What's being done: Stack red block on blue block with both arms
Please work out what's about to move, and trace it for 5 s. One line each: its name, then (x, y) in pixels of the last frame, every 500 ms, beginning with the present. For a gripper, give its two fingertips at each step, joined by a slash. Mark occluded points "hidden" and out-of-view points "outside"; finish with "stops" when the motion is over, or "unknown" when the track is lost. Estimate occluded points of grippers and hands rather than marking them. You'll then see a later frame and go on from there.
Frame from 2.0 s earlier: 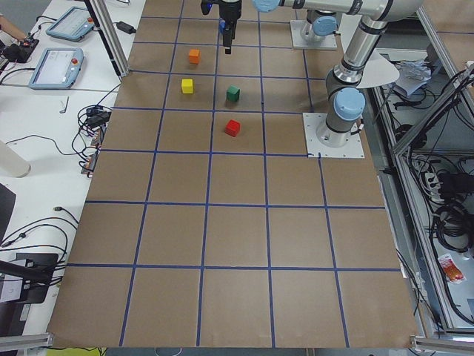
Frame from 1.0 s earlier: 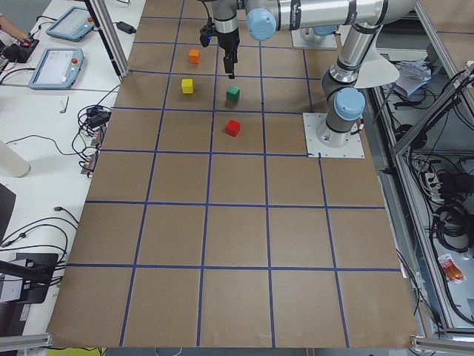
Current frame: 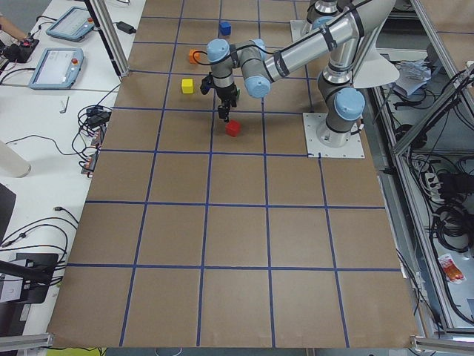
red block: (233, 128) (233, 128) (232, 127) (229, 121) (223, 104) (218, 88) (214, 73) (212, 66) (212, 68) stops
robot's left gripper: (227, 122)/(235, 108) (228, 131)/(237, 118) (230, 138)/(238, 125) (229, 131)/(234, 123) (221, 111)/(225, 103) (217, 80)/(219, 72) (215, 69)/(216, 61) (214, 75)/(216, 68) (214, 76)/(215, 67) (209, 68)/(213, 55) (207, 62)/(213, 48)
robot's right gripper: outside outside outside outside outside outside outside outside outside outside (215, 5)/outside

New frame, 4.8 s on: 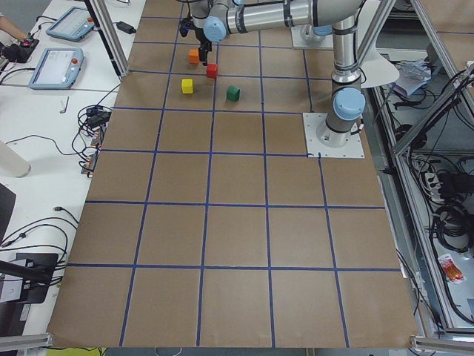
red block: (212, 70) (212, 70) (212, 70) (212, 70) (212, 70) (211, 66) (210, 54) (208, 42) (207, 35) hidden hidden
robot's left gripper: (205, 65)/(210, 51) (211, 56)/(217, 42) (219, 53)/(224, 39) stops
robot's right gripper: outside (206, 16)/(207, 8) (203, 39)/(205, 31) (205, 60)/(206, 51) (210, 72)/(212, 64) (211, 75)/(213, 68) (214, 76)/(215, 71) (212, 63)/(213, 58) (209, 35)/(210, 30) (220, 13)/(219, 9) (224, 16)/(221, 12)

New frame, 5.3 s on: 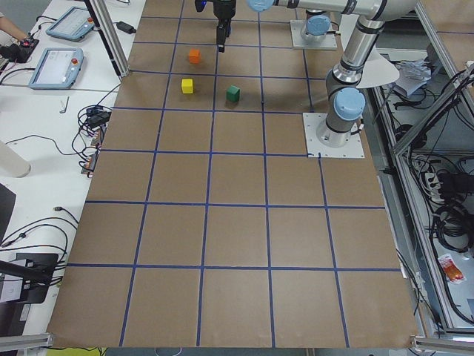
robot's right gripper: (225, 20)/(222, 15) (226, 23)/(223, 18) (227, 25)/(225, 20) (228, 26)/(225, 21) (228, 26)/(225, 21) (228, 26)/(224, 18) (224, 13)/(220, 4) outside outside (227, 3)/outside outside

